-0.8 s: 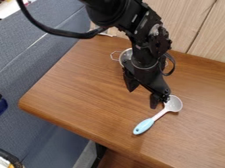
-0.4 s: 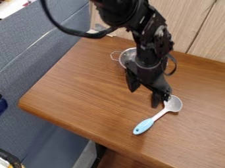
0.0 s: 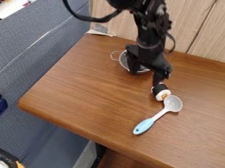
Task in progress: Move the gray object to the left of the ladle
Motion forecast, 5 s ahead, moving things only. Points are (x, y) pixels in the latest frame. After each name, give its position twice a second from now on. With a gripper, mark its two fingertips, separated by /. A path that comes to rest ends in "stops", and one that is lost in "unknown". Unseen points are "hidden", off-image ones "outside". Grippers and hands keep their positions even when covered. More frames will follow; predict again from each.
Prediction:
gray plush toy: (140, 62) (140, 62) (140, 62) (140, 63) (140, 60) (139, 55) (139, 49) (134, 67) (130, 85) (132, 95) (138, 98)
black robot gripper: (133, 74)/(155, 88) (129, 59)/(149, 69) (127, 52)/(146, 60) (132, 58)/(148, 66) (134, 59)/(149, 67) (133, 53)/(148, 61) (133, 46)/(148, 54) (129, 64)/(144, 73) (126, 82)/(140, 91) (126, 90)/(142, 101) (128, 91)/(147, 104)

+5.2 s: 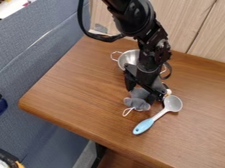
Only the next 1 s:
black robot gripper: (129, 91)/(149, 106) (134, 80)/(156, 95) (140, 68)/(162, 84)

